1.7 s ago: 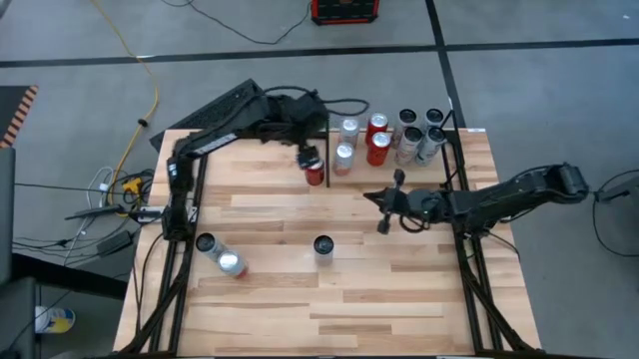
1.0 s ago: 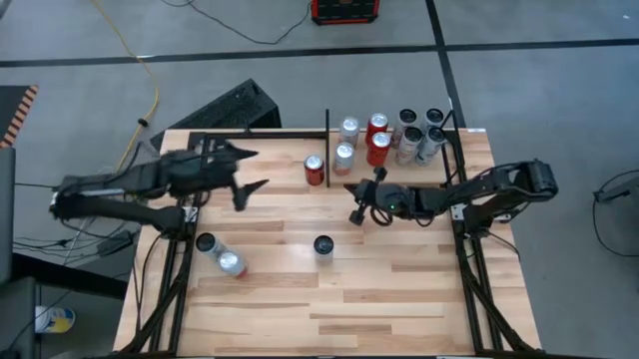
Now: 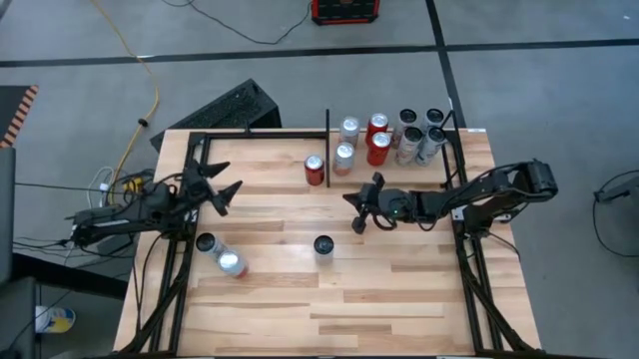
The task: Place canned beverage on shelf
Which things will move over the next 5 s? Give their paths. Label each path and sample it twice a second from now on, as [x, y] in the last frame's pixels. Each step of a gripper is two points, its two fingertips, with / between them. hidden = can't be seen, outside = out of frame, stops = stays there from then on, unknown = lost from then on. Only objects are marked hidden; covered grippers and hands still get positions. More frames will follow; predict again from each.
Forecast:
robot's right gripper: [343, 196]/[343, 196] [342, 199]/[343, 199] [343, 197]/[343, 197] [350, 202]/[350, 201] [342, 187]/[342, 187] [332, 180]/[332, 179] [335, 172]/[335, 172] [337, 169]/[338, 169] [338, 164]/[339, 164] [341, 165]/[342, 165] [346, 163]/[346, 162]

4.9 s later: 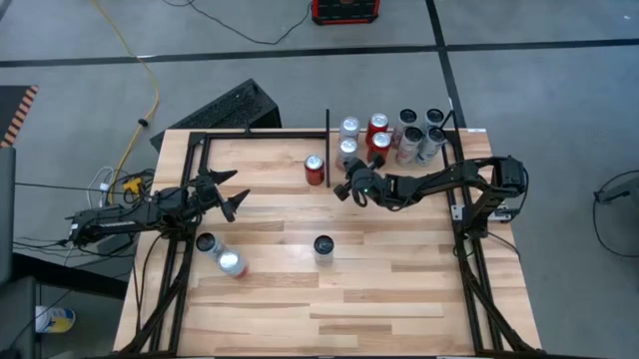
robot's right gripper: [344, 163]/[344, 163] [349, 160]/[349, 160] [348, 162]/[349, 161] [349, 160]/[350, 160] [353, 157]/[353, 156] [347, 167]/[347, 167] [316, 193]/[316, 193] [299, 252]/[299, 251] [275, 231]/[275, 230] [285, 164]/[286, 164] [341, 175]/[341, 175]

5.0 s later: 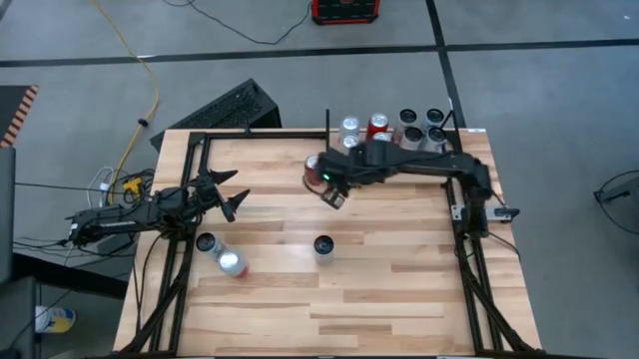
robot's right gripper: [341, 175]/[341, 175] [372, 175]/[373, 174] [378, 164]/[378, 164] [378, 159]/[379, 158] [379, 156]/[379, 156] [371, 164]/[372, 164] [332, 171]/[333, 170] [275, 209]/[276, 208] [233, 247]/[233, 246] [220, 267]/[219, 265] [219, 265]/[220, 240]

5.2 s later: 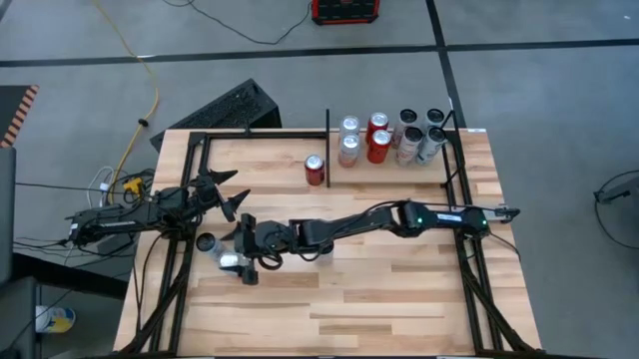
silver and pink can: [234, 264] [234, 264] [234, 264] [233, 264] [233, 263] [233, 262] [244, 242] [306, 194] [351, 187] [355, 188] [349, 182]
robot's right gripper: [220, 267]/[221, 239] [221, 270]/[221, 244] [222, 271]/[222, 244] [223, 274]/[224, 249] [223, 273]/[223, 249] [224, 272]/[223, 251] [232, 255]/[230, 232] [298, 202]/[302, 177] [351, 191]/[363, 171] [348, 190]/[355, 173] [344, 178]/[352, 164]

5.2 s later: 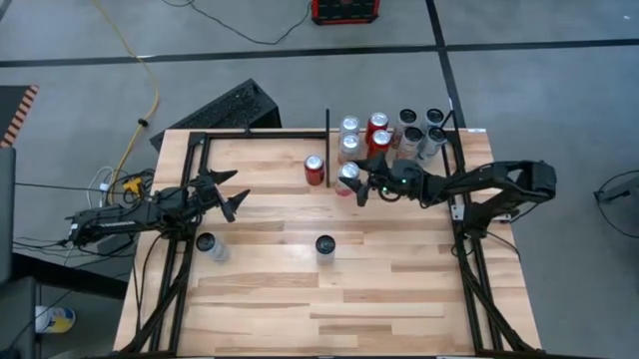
silver and pink can: [347, 179] [348, 174] [350, 172] stops
robot's right gripper: [340, 176]/[348, 162] [339, 173]/[347, 157] [343, 167]/[352, 153] [344, 165]/[354, 151] [344, 168]/[355, 152] [343, 166]/[355, 149] [335, 158]/[347, 139] [347, 189]/[357, 173] [349, 213]/[356, 200] [357, 199]/[361, 194] [362, 185]/[362, 185]

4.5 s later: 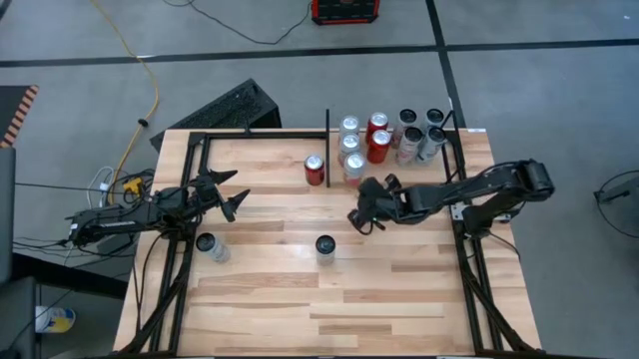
robot's right gripper: [356, 197]/[360, 193] [362, 184]/[362, 184] [365, 174]/[365, 174] [364, 168]/[364, 168] [366, 173]/[366, 173] [354, 179]/[354, 179] [356, 173]/[356, 172] [360, 171]/[360, 171] [354, 178]/[354, 178] [357, 171]/[357, 171] [359, 167]/[359, 167]

